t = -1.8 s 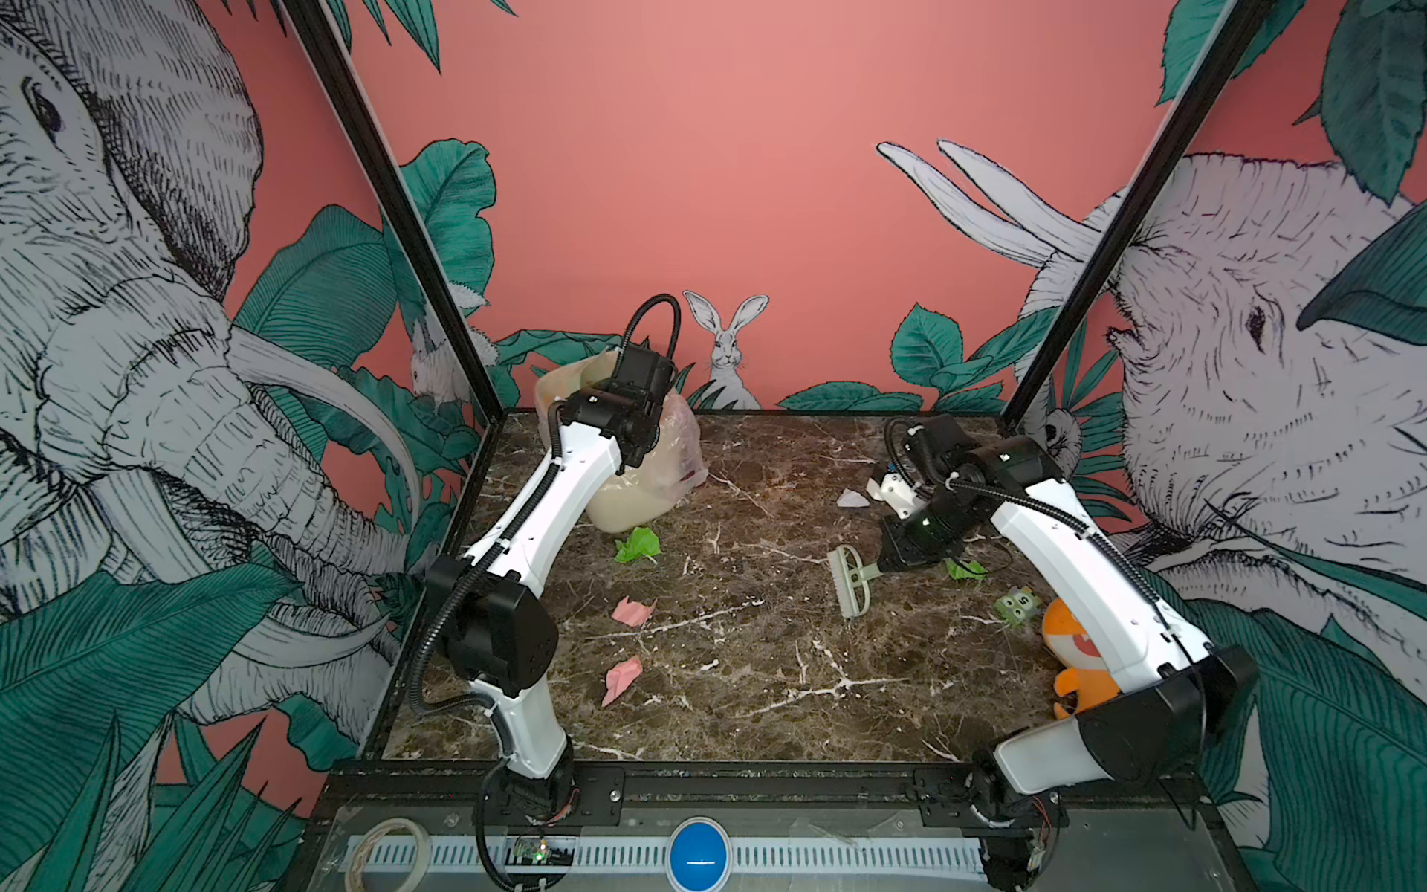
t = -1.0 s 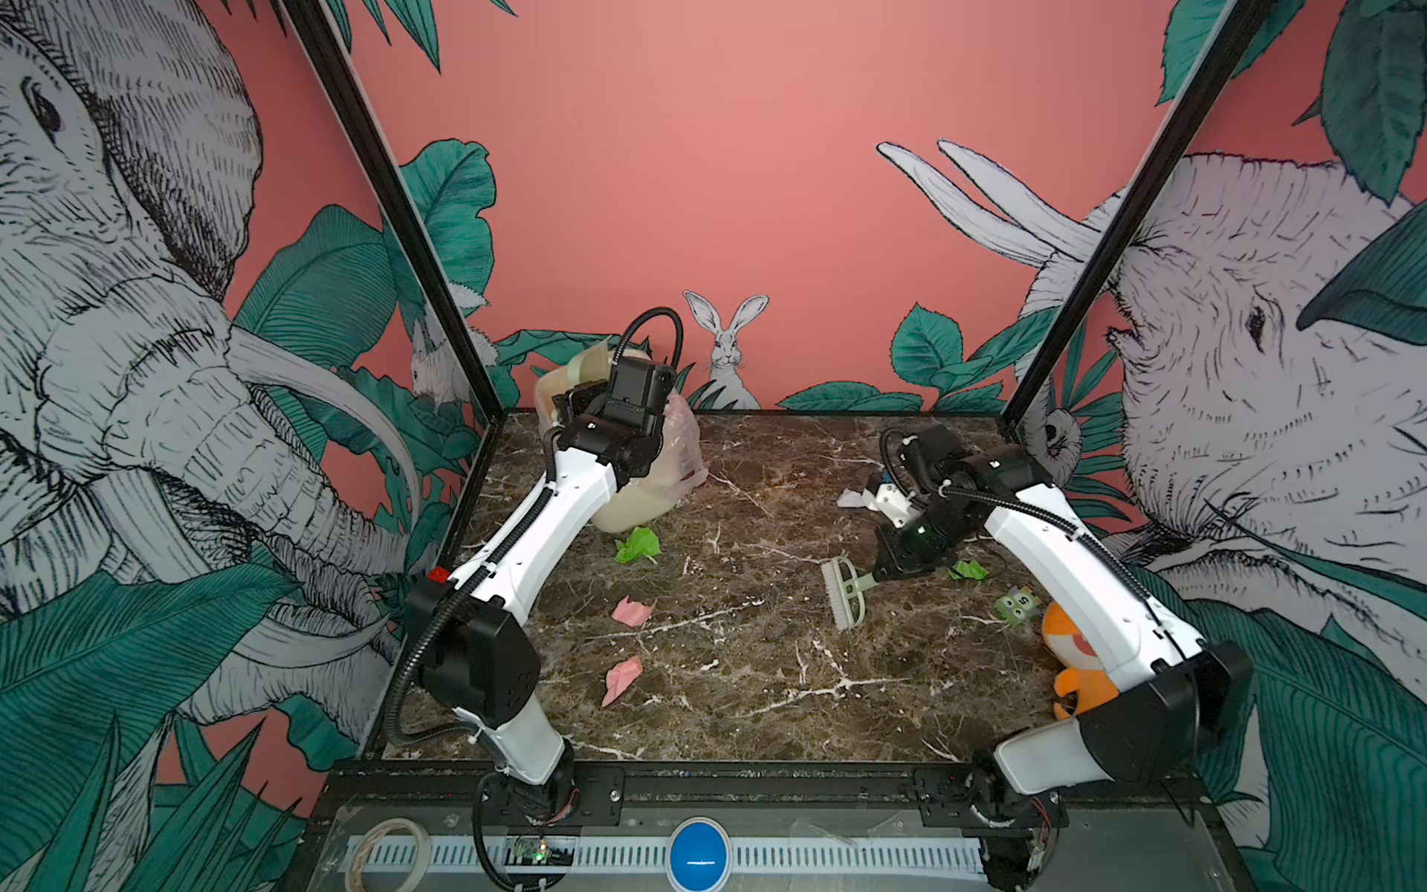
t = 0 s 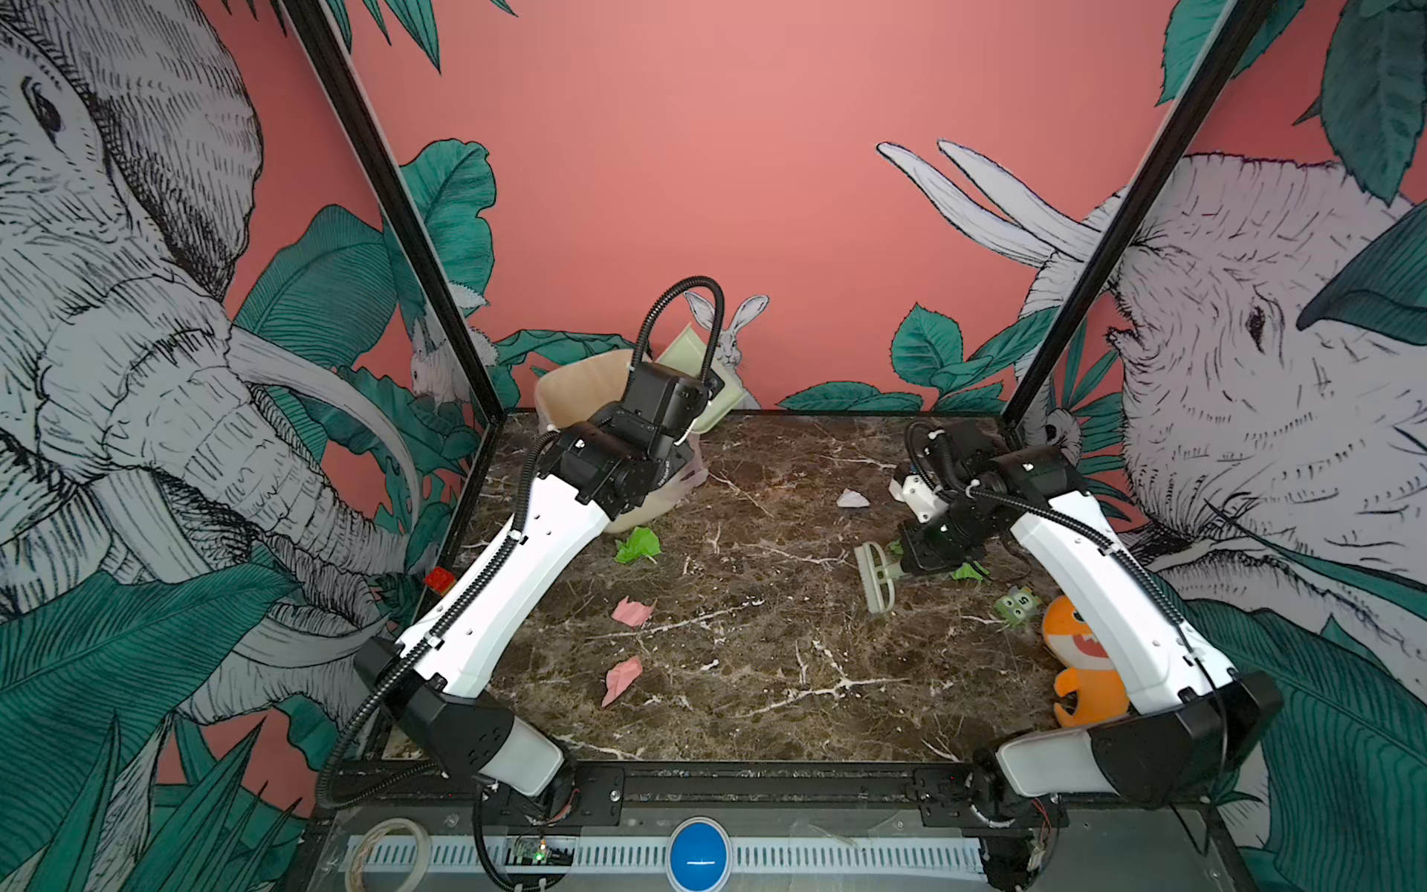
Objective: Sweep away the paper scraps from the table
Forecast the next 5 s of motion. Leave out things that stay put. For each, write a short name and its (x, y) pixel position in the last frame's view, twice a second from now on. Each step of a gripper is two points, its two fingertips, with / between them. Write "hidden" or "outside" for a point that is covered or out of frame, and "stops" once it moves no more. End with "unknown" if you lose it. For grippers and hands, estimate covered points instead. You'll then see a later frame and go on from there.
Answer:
pale green dustpan: (698, 381) (758, 480) (789, 528) (804, 564) (799, 587) (790, 603) (796, 596) stops
pale green hand brush: (885, 573) (920, 531) (933, 504) (928, 500) (909, 520) (876, 547) (891, 538) (881, 546) (864, 553) stops
small green paper scrap: (905, 546) (905, 546) (905, 546) (905, 546) (895, 551) (855, 561) (852, 562) (852, 562) (846, 570) (831, 577) (830, 580)
robot's left gripper: (649, 423)/(657, 430) (714, 515)/(721, 521) (748, 558)/(754, 565) (762, 585)/(768, 592) (756, 607)/(761, 614) (746, 623)/(751, 630) (752, 615)/(757, 621) (757, 609)/(762, 616) stops
robot's right gripper: (905, 567)/(907, 566) (935, 529)/(938, 528) (938, 493)/(940, 492) (929, 489)/(931, 488) (911, 515)/(913, 513) (882, 541)/(884, 539) (899, 527)/(901, 526) (887, 538)/(890, 537) (867, 547)/(869, 545) stops

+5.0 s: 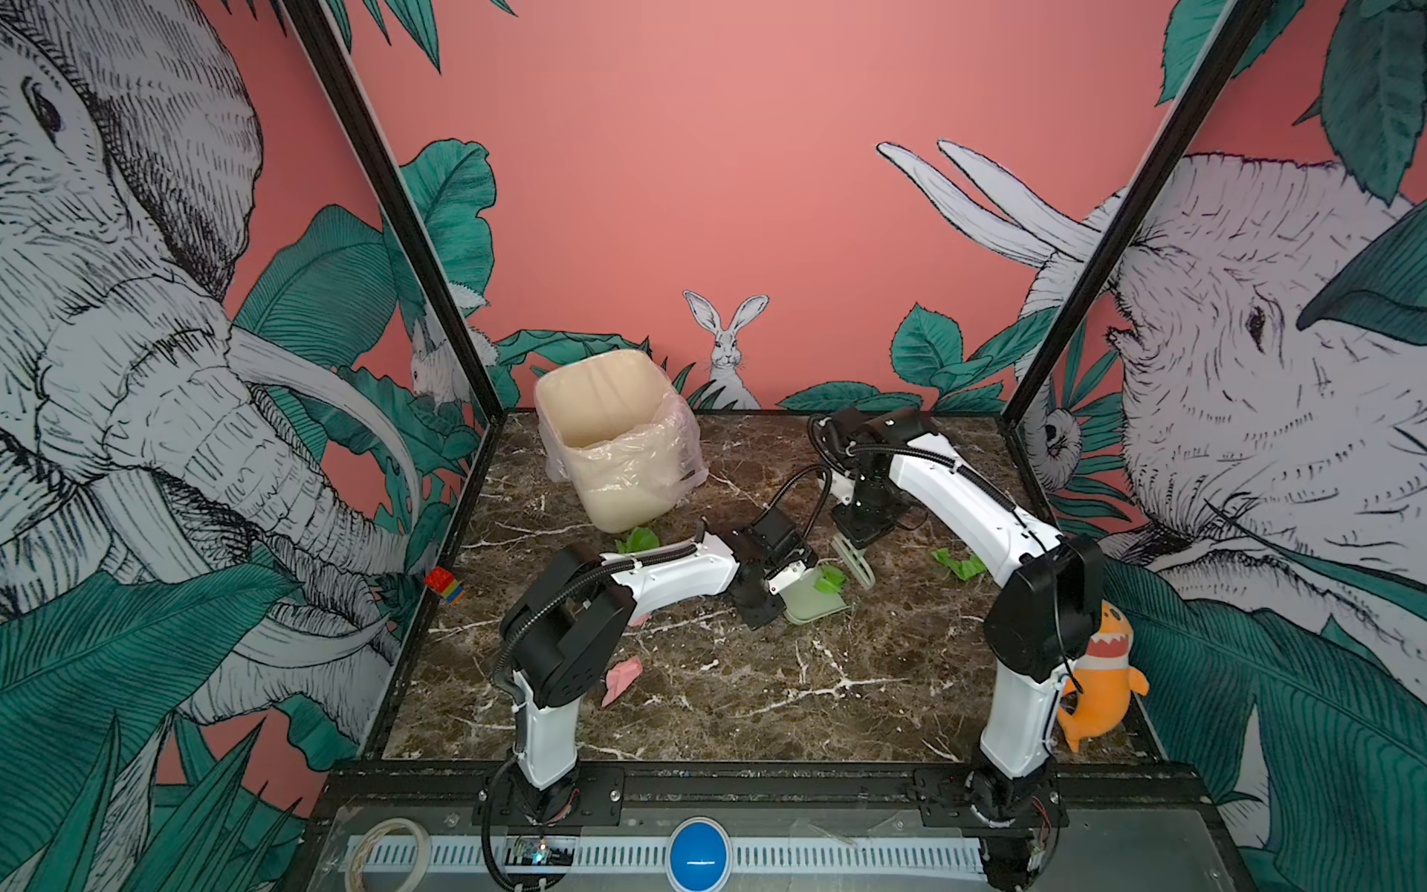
pale green dustpan: (805, 593) (805, 593) (806, 591) (809, 580) (789, 535) (738, 464) (638, 417) (567, 397) (562, 388) (571, 385) (584, 381)
pale green hand brush: (856, 553) (831, 560) (845, 556) (881, 535) (881, 557) stops
small green paper scrap: (830, 580) (811, 591) (808, 591) (812, 580) (789, 538) (740, 471) (646, 423) (573, 404) (562, 395) hidden hidden
robot's left gripper: (763, 607)/(768, 613) (764, 606)/(768, 613) (765, 605)/(769, 612) (767, 596)/(772, 603) (743, 563)/(749, 569) (695, 500)/(702, 505) (609, 460)/(618, 462) (538, 444)/(548, 445) (531, 428)/(541, 430) (537, 423)/(545, 429) (554, 409)/(558, 417)
robot's right gripper: (860, 544)/(863, 543) (834, 551)/(836, 550) (851, 548)/(853, 547) (891, 531)/(894, 530) (894, 550)/(896, 549) stops

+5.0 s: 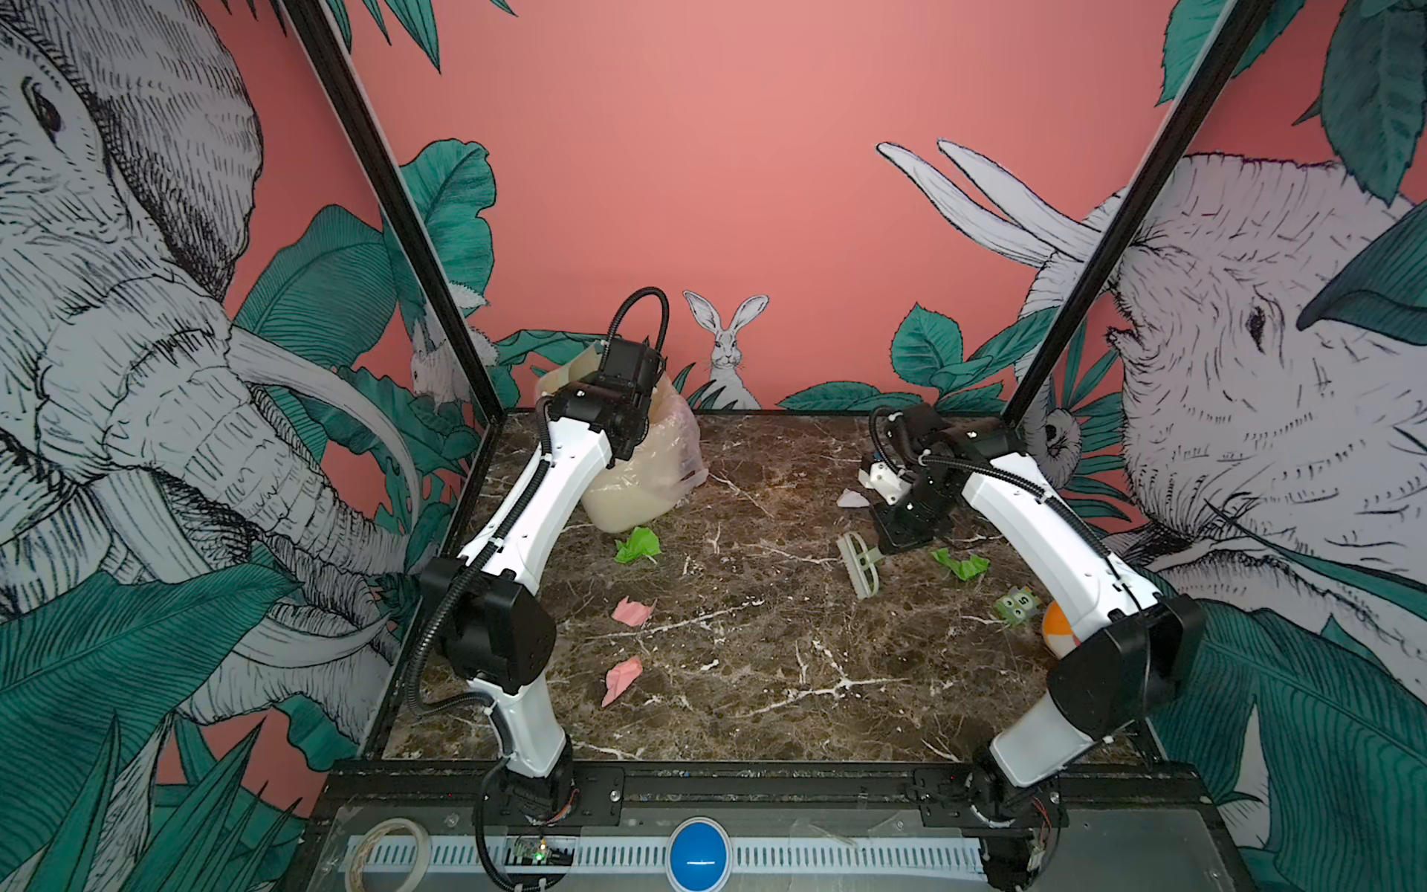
pale green dustpan: (584, 381) (591, 362) (642, 350) (741, 410) (778, 462) (772, 494) (773, 525) (775, 555) (778, 587) (789, 624) (793, 618)
pale green hand brush: (870, 560) (870, 560) (923, 545) (1002, 528) (1012, 525) (978, 531) (941, 543) (904, 555) (875, 565) stops
long green paper scrap: (961, 564) (961, 564) (961, 564) (961, 564) (961, 564) (952, 566) (909, 576) (866, 585) (832, 593) stops
robot's left gripper: (554, 409)/(558, 417) (547, 398)/(552, 406) (594, 382)/(602, 388) (711, 448)/(719, 453) (737, 497)/(744, 502) (734, 523)/(740, 528) (727, 543)/(734, 548) (726, 567)/(732, 572) (734, 609)/(739, 615) (742, 641)/(747, 648) (747, 628)/(752, 636)
robot's right gripper: (883, 549)/(885, 549) (882, 549)/(884, 549) (924, 539)/(927, 538) (1025, 521)/(1028, 520) (1012, 509)/(1015, 508) (972, 527)/(974, 526) (915, 544)/(917, 543) (864, 559)/(866, 557) (891, 554)/(893, 553) (887, 558)/(890, 556) (878, 549)/(880, 548)

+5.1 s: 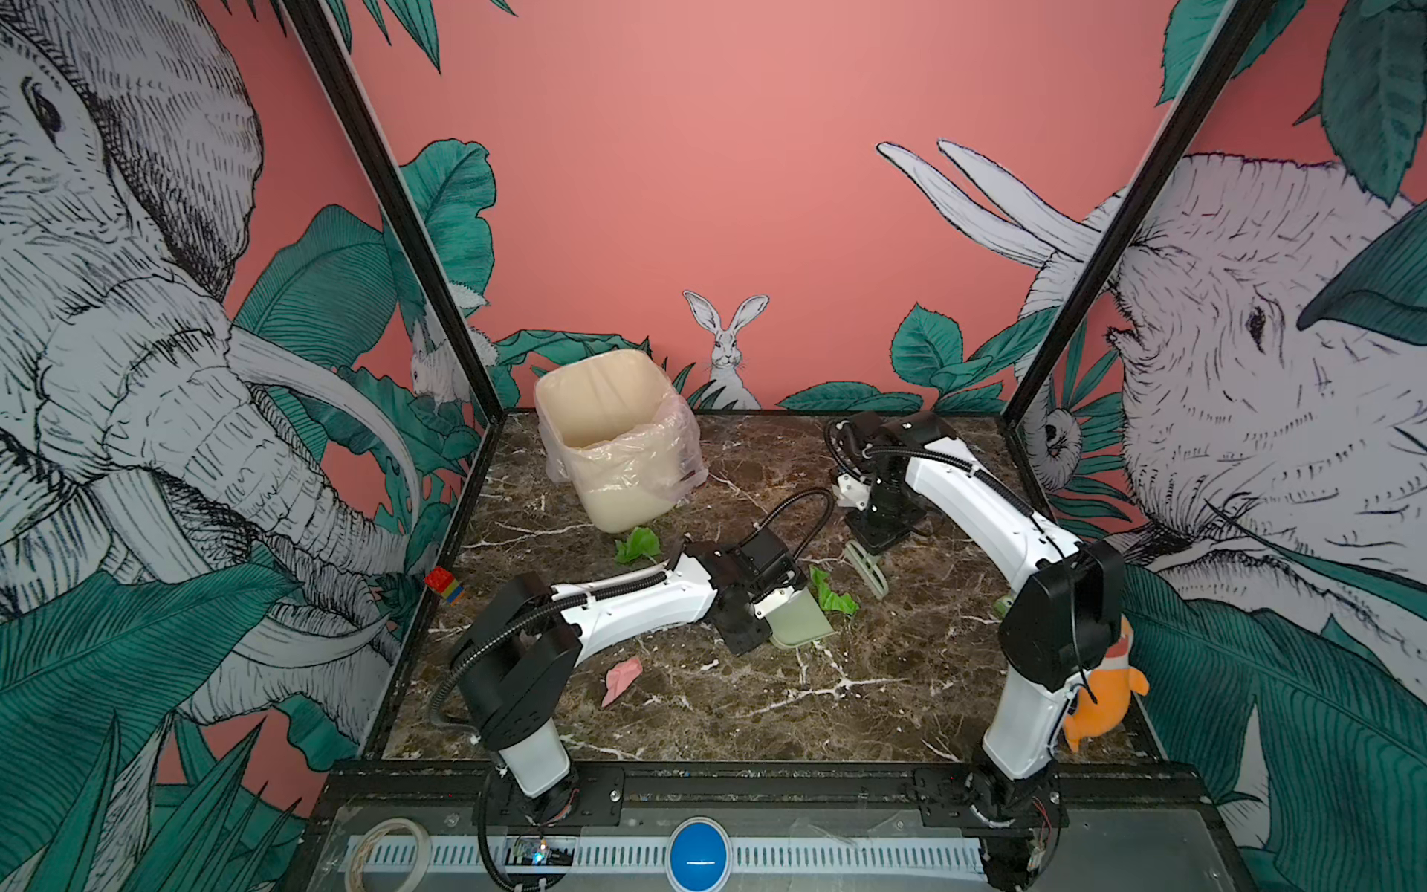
pale green dustpan: (794, 615) (792, 617) (790, 619) (789, 620) (789, 620) (789, 620) (789, 620) (791, 614) (776, 566) (743, 490) (649, 431)
pale green hand brush: (870, 562) (859, 565) (847, 569) (835, 575) (824, 583) (826, 585) (815, 594) (835, 572) (860, 557) (874, 557) (874, 559)
long green paper scrap: (832, 593) (832, 594) (832, 595) (821, 603) (799, 620) (794, 623) (788, 626) (787, 621) (774, 576) (742, 501) (651, 442)
robot's left gripper: (746, 630)/(751, 637) (746, 632)/(751, 640) (745, 634)/(750, 641) (743, 637)/(747, 644) (744, 634)/(749, 642) (745, 634)/(749, 641) (743, 635)/(748, 642) (744, 629)/(748, 636) (734, 596)/(740, 602) (700, 526)/(707, 532) (609, 471)/(618, 474)
robot's right gripper: (876, 551)/(878, 549) (865, 552)/(867, 551) (854, 558)/(856, 557) (834, 566)/(836, 565) (826, 576)/(828, 574) (833, 571)/(835, 570) (816, 580)/(818, 579) (846, 561)/(849, 560) (887, 539)/(889, 539) stops

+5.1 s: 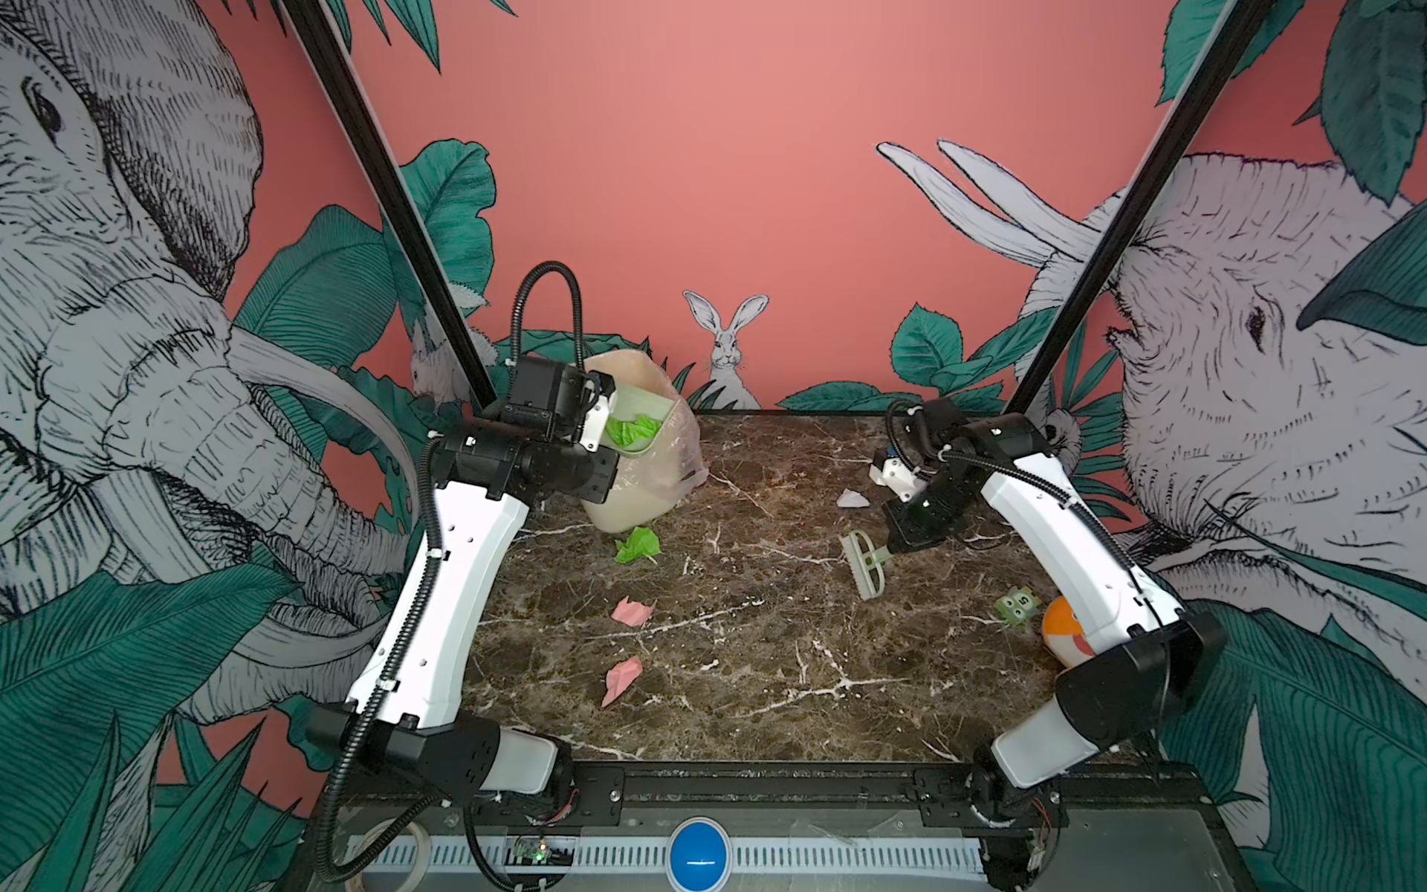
pale green dustpan: (629, 419) (584, 402) (574, 395) (581, 396) (594, 390) (607, 384) (617, 378) (669, 375) (751, 447) (766, 513) (758, 556)
pale green hand brush: (874, 560) (874, 564) (874, 566) (874, 565) (874, 566) (873, 566) (872, 566) (893, 545) (909, 500) (906, 475) (879, 478)
long green paper scrap: (631, 430) (584, 413) (577, 407) (589, 408) hidden hidden hidden hidden hidden hidden hidden
robot's left gripper: (593, 467)/(603, 470) (533, 441)/(543, 442) (537, 431)/(546, 434) (541, 424)/(549, 430) (556, 421)/(560, 429) (552, 398)/(555, 407) (551, 398)/(553, 406) (600, 395)/(606, 403) (719, 488)/(725, 495) (723, 552)/(729, 558) (719, 581)/(725, 587)
robot's right gripper: (891, 549)/(893, 548) (892, 555)/(895, 555) (892, 555)/(895, 555) (892, 554)/(894, 554) (891, 555)/(894, 555) (890, 555)/(893, 555) (890, 555)/(892, 555) (906, 543)/(909, 542) (920, 492)/(922, 491) (905, 465)/(907, 463) (880, 475)/(881, 473)

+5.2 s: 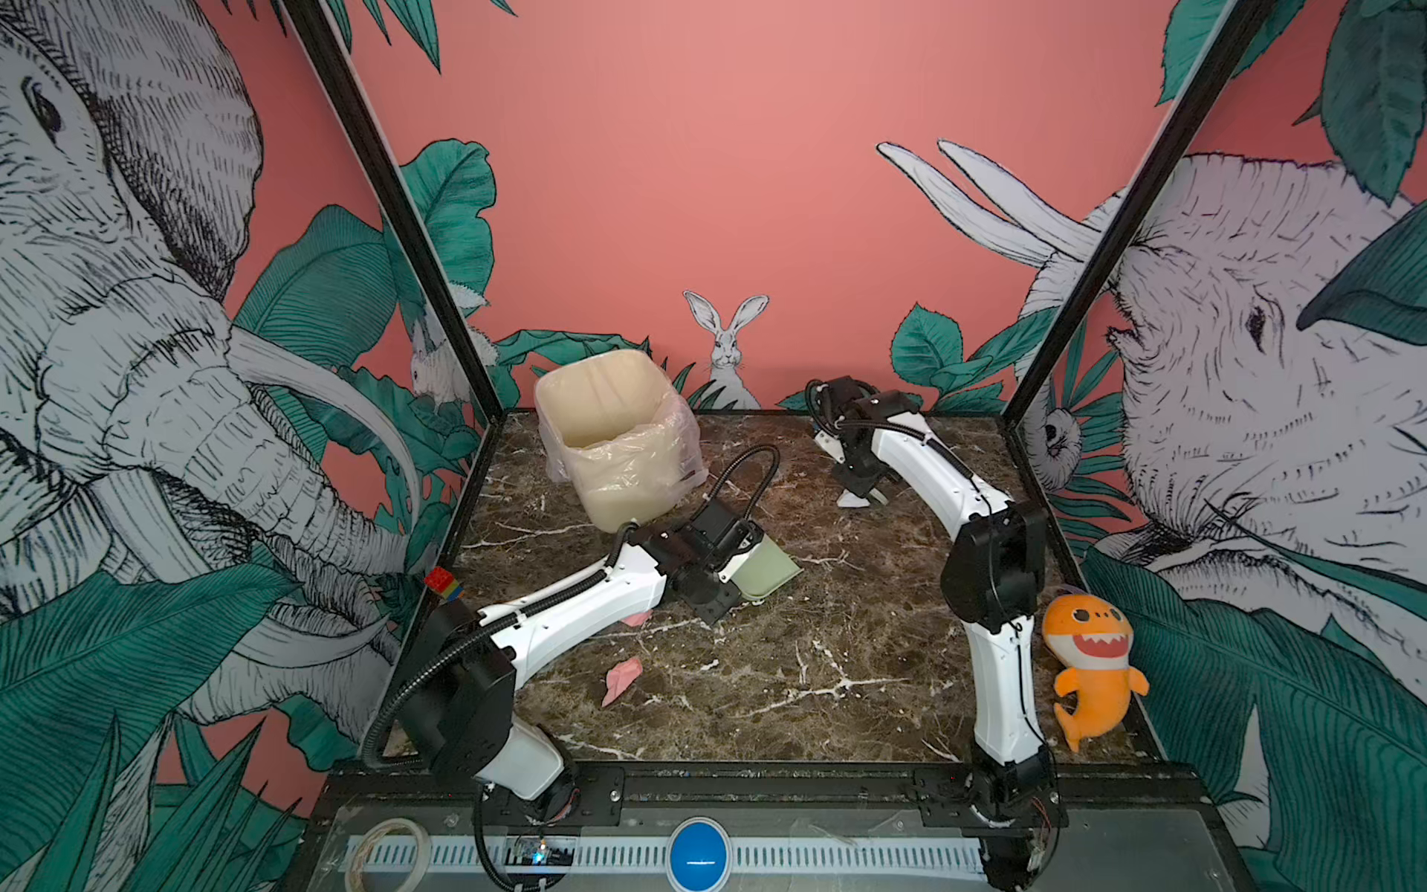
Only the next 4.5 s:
pale green dustpan: (756, 569) (740, 586) (742, 598) (754, 607) (769, 604) stops
pale green hand brush: (867, 482) (838, 511) (835, 536) (845, 544) (841, 544) (843, 546) (830, 554) (813, 566) (824, 557) (830, 546)
white paper scrap: (852, 500) (841, 524) (820, 557) (812, 571) (812, 571) (812, 571) (807, 572) (797, 576) stops
robot's left gripper: (714, 591)/(720, 597) (697, 612)/(704, 618) (694, 623)/(700, 629) (712, 631)/(717, 638) (728, 627)/(733, 633) stops
robot's right gripper: (866, 480)/(867, 478) (836, 517)/(837, 514) (822, 545)/(823, 543) (851, 536)/(853, 535) (844, 532)/(845, 530) (845, 535)/(847, 533) (837, 540)/(839, 538) (808, 557)/(810, 556) (829, 544)/(830, 543) (831, 536)/(833, 534)

